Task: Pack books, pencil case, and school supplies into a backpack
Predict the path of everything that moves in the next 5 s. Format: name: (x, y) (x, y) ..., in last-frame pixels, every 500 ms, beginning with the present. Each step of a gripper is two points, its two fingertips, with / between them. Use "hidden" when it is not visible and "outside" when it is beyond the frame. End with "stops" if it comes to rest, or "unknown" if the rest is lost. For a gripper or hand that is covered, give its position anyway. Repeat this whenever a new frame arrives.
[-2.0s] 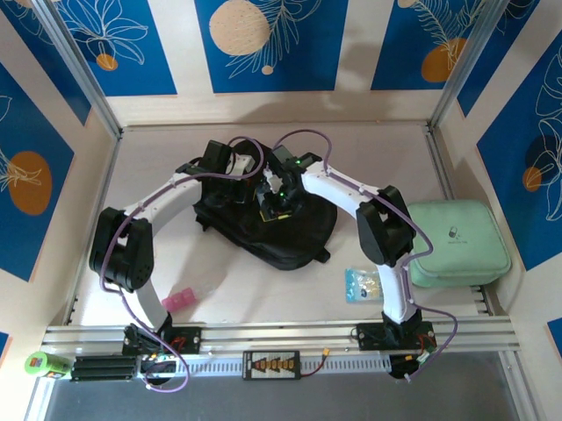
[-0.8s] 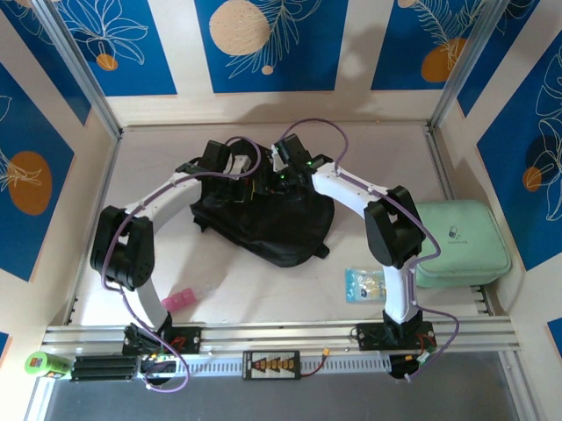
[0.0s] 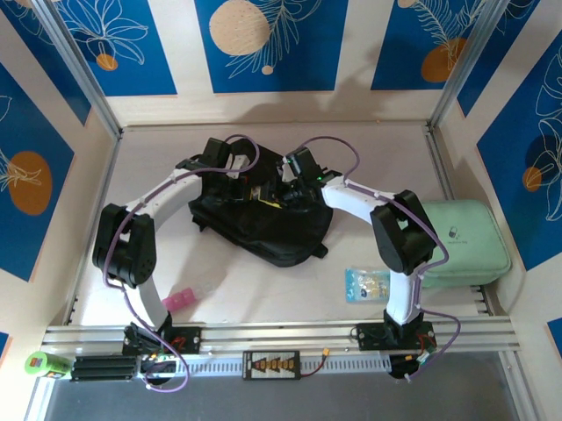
left gripper: (252, 189)/(248, 187) (250, 186)/(247, 183) (249, 188)/(237, 182) (240, 200)/(232, 194) (232, 211)/(227, 205) (233, 213)/(228, 206) (240, 214)/(236, 208) (242, 215)/(237, 209) (241, 215)/(237, 208) (242, 215)/(238, 209) (249, 219)/(244, 212)
right gripper: (257, 196)/(261, 200) (253, 193)/(256, 196) (268, 188)/(270, 198) (254, 203)/(259, 210) (241, 218)/(248, 223) (253, 216)/(259, 223) (247, 207)/(253, 213) (244, 214)/(254, 222) (251, 212)/(260, 218) (259, 194)/(266, 201) (253, 206)/(259, 211)

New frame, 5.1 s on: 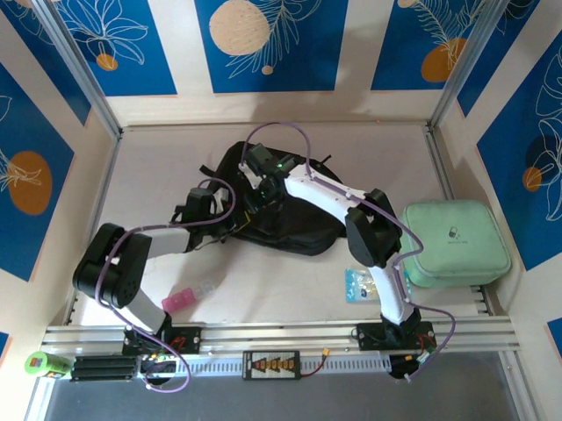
black backpack: (273, 199) (274, 200) (277, 201) (282, 203) (282, 203) (282, 203) (283, 203) (286, 202) stops
left gripper: (250, 220)/(246, 213) (251, 222)/(247, 215) (253, 223)/(249, 216) (254, 223)/(250, 216) (254, 223)/(250, 216) (257, 225)/(253, 217) (265, 229)/(261, 221) (273, 231)/(269, 224) stops
right gripper: (251, 210)/(257, 214) (257, 217)/(263, 221) (262, 224)/(268, 228) (263, 227)/(269, 232) (266, 229)/(271, 233) (268, 227)/(273, 232) (271, 222)/(275, 230) (275, 220)/(278, 228) (278, 220)/(281, 226) (278, 215)/(283, 219) (277, 214)/(282, 219)

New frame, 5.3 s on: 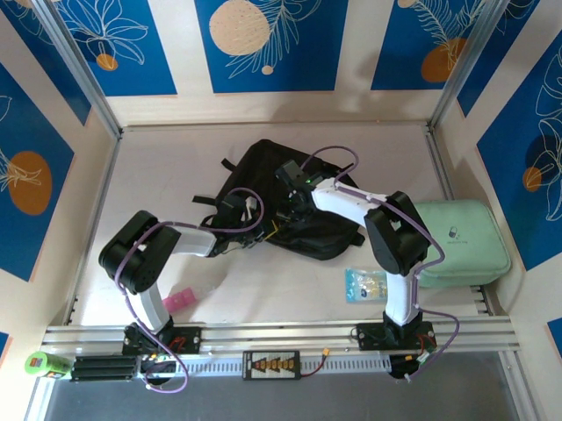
black backpack: (288, 200) (290, 200) (290, 200) (290, 200) (290, 200) (279, 184) stops
left gripper: (277, 230)/(273, 223) (278, 231)/(274, 225) (277, 231)/(273, 224) (277, 232)/(273, 225) (276, 232)/(272, 225) (251, 201)/(249, 193) (204, 188)/(180, 178) (180, 195)/(140, 197) (175, 211)/(126, 228) (185, 206)/(138, 216) (195, 200)/(149, 203)
right gripper: (277, 214)/(281, 219) (275, 219)/(280, 223) (278, 216)/(283, 219) (294, 184)/(298, 188) (298, 162)/(301, 166) (304, 171)/(307, 175) (347, 184)/(383, 188) (363, 194)/(411, 199) (359, 201)/(408, 207) (355, 199)/(403, 202) (350, 196)/(399, 196)

